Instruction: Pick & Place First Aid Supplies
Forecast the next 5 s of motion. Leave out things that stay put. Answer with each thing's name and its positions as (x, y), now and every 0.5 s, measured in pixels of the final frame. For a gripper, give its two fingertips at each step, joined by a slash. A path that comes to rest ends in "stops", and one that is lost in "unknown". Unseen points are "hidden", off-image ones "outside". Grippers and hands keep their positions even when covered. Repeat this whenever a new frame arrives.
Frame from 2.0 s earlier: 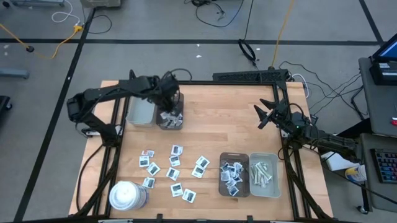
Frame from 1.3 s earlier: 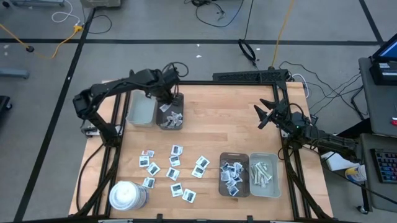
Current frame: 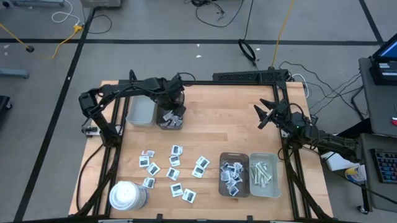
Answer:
small white sachet: (148, 153) (148, 153) (148, 153) (148, 153) (148, 153) hidden hidden hidden (149, 153) (152, 153) (155, 147)
robot's left gripper: (172, 109)/(178, 113) (176, 112)/(177, 120) (171, 124)/(170, 132) (159, 138)/(157, 147) (150, 143)/(148, 151) (149, 145)/(146, 154) (153, 149)/(151, 157) (155, 150)/(154, 157) (155, 153)/(155, 153) (159, 149)/(159, 149) (159, 142)/(159, 142)

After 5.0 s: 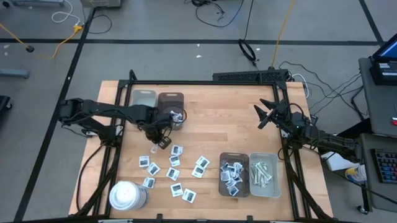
small white sachet: (155, 147) (161, 138) (167, 116) (170, 113) (172, 114) (173, 114) (173, 115) hidden hidden (174, 113) (174, 113)
robot's left gripper: (159, 142)/(159, 142) (164, 131)/(164, 131) (168, 112)/(168, 112) (170, 108)/(170, 108) (172, 109)/(173, 109) (167, 108)/(175, 110) (170, 104)/(174, 111) (169, 109)/(170, 117) (179, 124)/(179, 133) (192, 140)/(191, 150) (198, 147)/(196, 157)

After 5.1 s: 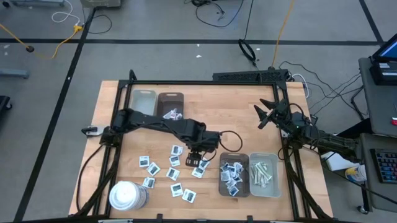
square white packet with dark label: (203, 162) hidden hidden hidden (202, 159) (198, 147) (190, 127) (174, 112) (152, 101) (145, 105) (143, 111)
robot's left gripper: (200, 147)/(198, 156) (202, 153)/(200, 163) (204, 153)/(202, 162) (202, 161)/(202, 161) (202, 156)/(202, 156) (198, 151)/(198, 151) (188, 131)/(188, 131) (175, 102)/(175, 102) (151, 99)/(151, 99) (138, 113)/(138, 113) (138, 114)/(140, 114)

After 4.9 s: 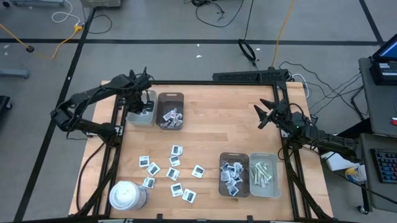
robot's left gripper: (139, 114)/(139, 114) (135, 115)/(144, 115) (140, 106)/(149, 110) (148, 109)/(152, 117) (171, 121)/(170, 131) (187, 145)/(183, 156) (187, 154)/(183, 166) (198, 157)/(193, 169) (201, 165)/(197, 176) (201, 167)/(197, 178) (199, 168)/(198, 169)

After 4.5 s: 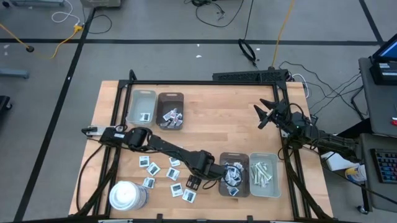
robot's left gripper: (201, 167)/(197, 178) (199, 168)/(198, 169) (194, 152)/(194, 152) (185, 134)/(185, 134) (172, 114)/(172, 115) (154, 107)/(155, 107) (146, 108)/(146, 109) (144, 112)/(147, 113) (143, 111)/(150, 113) (146, 103)/(153, 106) (154, 104)/(159, 110)

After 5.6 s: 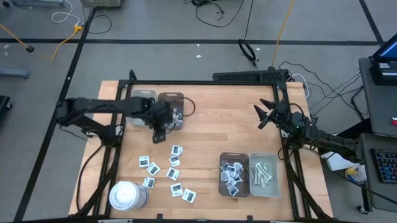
square white packet with dark label: (177, 150) (177, 150) (177, 150) (177, 150) (177, 150) hidden hidden hidden hidden (146, 103) (144, 112)
robot's left gripper: (165, 124)/(166, 133) (167, 137)/(167, 145) (175, 136)/(175, 145) (176, 142)/(176, 151) (180, 146)/(181, 155) (181, 148)/(181, 154) (179, 146)/(179, 147) (174, 133)/(174, 133) (165, 110)/(165, 110) (147, 97)/(147, 97) (144, 107)/(144, 107)

